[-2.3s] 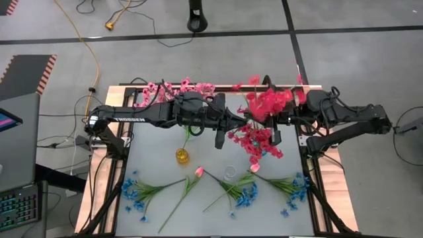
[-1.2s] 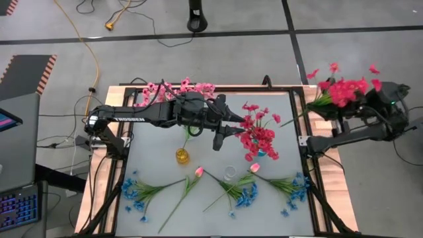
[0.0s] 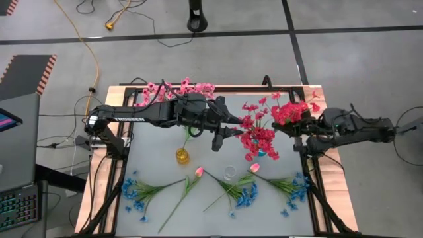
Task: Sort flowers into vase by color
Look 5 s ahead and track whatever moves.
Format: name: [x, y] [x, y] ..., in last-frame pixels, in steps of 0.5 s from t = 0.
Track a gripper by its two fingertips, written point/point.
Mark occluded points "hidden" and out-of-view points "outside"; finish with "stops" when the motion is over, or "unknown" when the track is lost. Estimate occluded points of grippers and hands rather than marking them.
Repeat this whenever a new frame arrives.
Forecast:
red flower bunch: [290, 114] [284, 117] [280, 121] [274, 124] [268, 127] stops
robot's left gripper: [243, 124]/[243, 132] [243, 124]/[243, 132] [243, 124]/[243, 132] [240, 125]/[240, 133] [224, 122]/[224, 131] [215, 125]/[215, 133] [213, 127]/[213, 136] stops
robot's right gripper: [271, 125]/[271, 124] [267, 130]/[268, 129] [267, 132]/[267, 129] [267, 137]/[268, 129] [270, 139]/[270, 130] [276, 138]/[276, 129] [284, 145]/[286, 137] [287, 162]/[290, 155] [288, 178]/[292, 171] [280, 189]/[283, 181] [276, 189]/[280, 181]

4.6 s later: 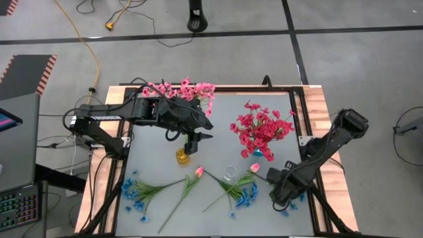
blue flower bunch: [289, 189] [289, 190] [288, 192] [285, 199] [283, 205] [278, 209] [270, 207] [260, 200] [252, 194] stops
robot's left gripper: [213, 128]/[212, 136] [213, 128]/[212, 136] [213, 128]/[212, 136] [213, 128]/[212, 137] [213, 134]/[212, 142] [218, 154]/[216, 163] [229, 167]/[226, 176] [238, 171]/[235, 179] [240, 169]/[236, 177] [239, 166]/[236, 173] [238, 164]/[235, 171]
robot's right gripper: [279, 189]/[283, 181] [276, 189]/[280, 181] [278, 189]/[279, 186] [284, 199]/[285, 197] [277, 205]/[278, 205] [263, 203]/[264, 202] [255, 198]/[256, 198] [246, 189]/[246, 189] [240, 179]/[240, 179] stops

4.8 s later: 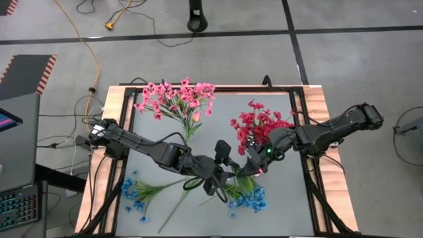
blue flower bunch: [250, 192] [251, 192] [252, 192] [254, 192] [259, 192] [268, 189] [266, 174] [258, 162] [257, 159] [257, 159] [252, 159]
robot's left gripper: [238, 166]/[235, 174] [238, 165]/[236, 169] [237, 167]/[237, 168] [236, 172]/[235, 173] [234, 180]/[233, 181] [248, 183]/[248, 184] [247, 174]/[247, 174] [241, 167]/[241, 168] [243, 165]/[243, 166] [243, 166]/[243, 167] [241, 164]/[242, 171]
robot's right gripper: [238, 176]/[239, 177] [238, 176]/[239, 176] [238, 176]/[239, 177] [238, 177]/[239, 177] [252, 177]/[249, 173] [266, 167]/[263, 160] [272, 167]/[267, 159] [281, 168]/[275, 160] [270, 176]/[265, 167] stops

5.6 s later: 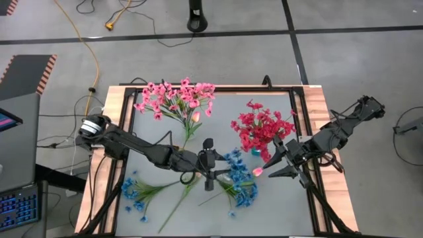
pink tulip: [239, 184] [239, 184] [239, 184] [239, 184] [242, 188] [244, 192] [248, 195] [261, 197] [274, 199] [276, 173] [276, 147]
blue flower bunch: [237, 194] [237, 194] [237, 194] [237, 194] [238, 196] [240, 199] stops
robot's left gripper: [231, 161]/[231, 170] [219, 173]/[219, 182] [213, 190]/[213, 199] [213, 195]/[214, 203] [211, 195]/[212, 203] [212, 198]/[213, 202] [216, 204]/[216, 204] [227, 207]/[227, 207] [225, 202]/[225, 202] [219, 183]/[219, 183] [223, 153]/[223, 153]
robot's right gripper: [269, 176]/[264, 168] [272, 175]/[267, 166] [271, 175]/[266, 167] [270, 176]/[265, 168] [270, 177]/[265, 168] [270, 176]/[265, 168] [270, 176]/[265, 168] [271, 175]/[266, 167] [274, 172]/[268, 163] [269, 152]/[265, 142] [253, 148]/[250, 137]

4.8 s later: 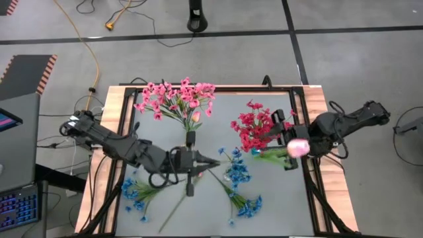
pink tulip: [276, 154] [276, 137] [275, 136] [276, 139] [267, 140] [261, 143] [257, 145] [253, 148] [252, 150] [251, 148] [242, 143]
robot's left gripper: [220, 163]/[220, 163] [224, 150]/[224, 150] [223, 150]/[223, 150] [223, 149]/[223, 151] [222, 145]/[224, 156] [229, 147]/[230, 157] [231, 151]/[230, 161] [231, 153]/[230, 160] [231, 154]/[231, 156] [231, 154]/[231, 154] [210, 146]/[210, 146]
robot's right gripper: [260, 148]/[257, 138] [250, 146]/[248, 135] [249, 142]/[248, 134] [248, 140]/[248, 139] [243, 145]/[242, 145] [235, 152]/[235, 151] [232, 155]/[232, 155] [232, 156]/[232, 155] [232, 156]/[232, 155] [233, 158]/[232, 152] [244, 154]/[241, 142]

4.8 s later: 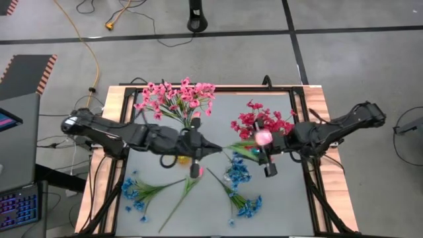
pink tulip: [250, 145] [229, 139] [208, 134] [192, 130] [196, 134] [198, 137] stops
robot's left gripper: [222, 149]/[222, 149] [196, 143]/[196, 143] [186, 140]/[186, 140] [185, 140]/[185, 140] [190, 144]/[190, 144] [190, 147]/[190, 147] [190, 147]/[190, 148] [186, 148]/[188, 155] [189, 156]/[189, 167] [210, 178]/[209, 190] [229, 198]/[226, 209]

